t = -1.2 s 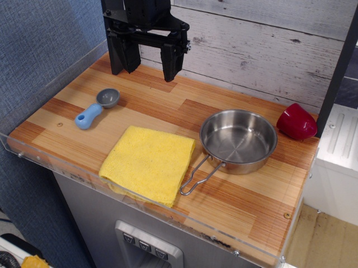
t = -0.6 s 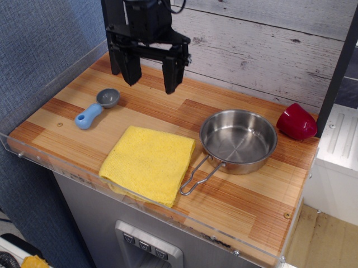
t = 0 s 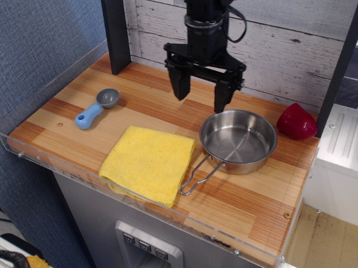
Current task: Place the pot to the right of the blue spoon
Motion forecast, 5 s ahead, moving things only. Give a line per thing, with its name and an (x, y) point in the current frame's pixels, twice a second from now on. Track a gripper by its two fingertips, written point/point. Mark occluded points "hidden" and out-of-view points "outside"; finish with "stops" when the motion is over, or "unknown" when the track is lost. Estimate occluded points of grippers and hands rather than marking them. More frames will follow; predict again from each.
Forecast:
steel pot with wire handle: (235, 143) (235, 143) (232, 142) (228, 142) (225, 146) (245, 141) (242, 123) (189, 95) (151, 85) (150, 92) (151, 97)
black robot gripper: (181, 100)/(218, 113) (180, 108)/(214, 122) (177, 122)/(207, 134) (176, 134)/(199, 143) (186, 138)/(195, 143) (204, 133)/(212, 138) (200, 115)/(208, 119) (152, 88)/(160, 93) (116, 79)/(123, 83) (116, 87)/(123, 90) (118, 92)/(125, 96)

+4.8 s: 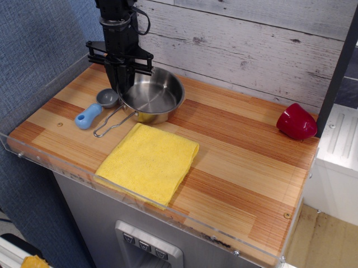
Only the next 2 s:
blue-handled gray spoon: (97, 108) (97, 108) (94, 109) (89, 109) (88, 109)
black robot gripper: (116, 91)/(123, 94) (120, 94)/(127, 98) (119, 96)/(126, 100) (112, 97)/(132, 103) (107, 58)/(140, 65)

